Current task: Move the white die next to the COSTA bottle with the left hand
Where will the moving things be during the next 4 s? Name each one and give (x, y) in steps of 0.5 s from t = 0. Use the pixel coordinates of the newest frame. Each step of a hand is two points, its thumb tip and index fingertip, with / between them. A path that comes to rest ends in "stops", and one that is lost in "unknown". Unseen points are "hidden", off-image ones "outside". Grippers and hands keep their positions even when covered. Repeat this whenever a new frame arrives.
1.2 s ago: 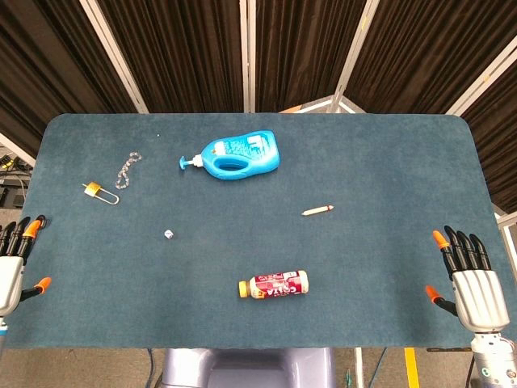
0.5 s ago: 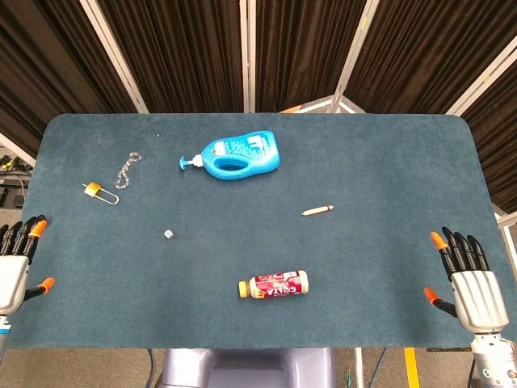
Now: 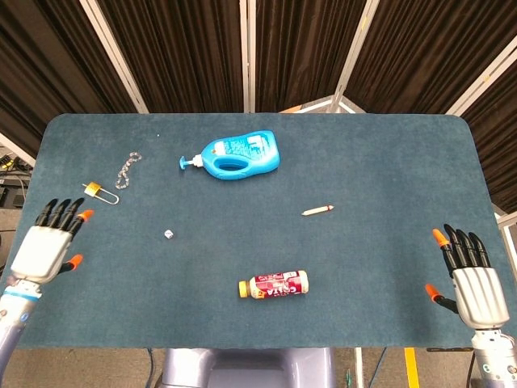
small white die: (169, 234) (169, 234) (169, 234) (169, 234) (168, 234) (183, 230) (208, 238) (228, 298) (232, 309)
left robot hand: (81, 256)/(92, 212) (122, 245)/(142, 213) (159, 236)/(174, 219) (165, 236)/(178, 224) (165, 236)/(175, 227) (176, 233)/(190, 217) (185, 229)/(204, 200) (145, 240)/(156, 198) (86, 271)/(86, 220)
right robot hand: (427, 286)/(435, 230) (436, 281)/(446, 227) (442, 281)/(454, 226) (441, 280)/(454, 225) (441, 280)/(455, 225) (442, 281)/(457, 226) (443, 282)/(459, 226) (442, 283)/(457, 228) (434, 285)/(446, 230)

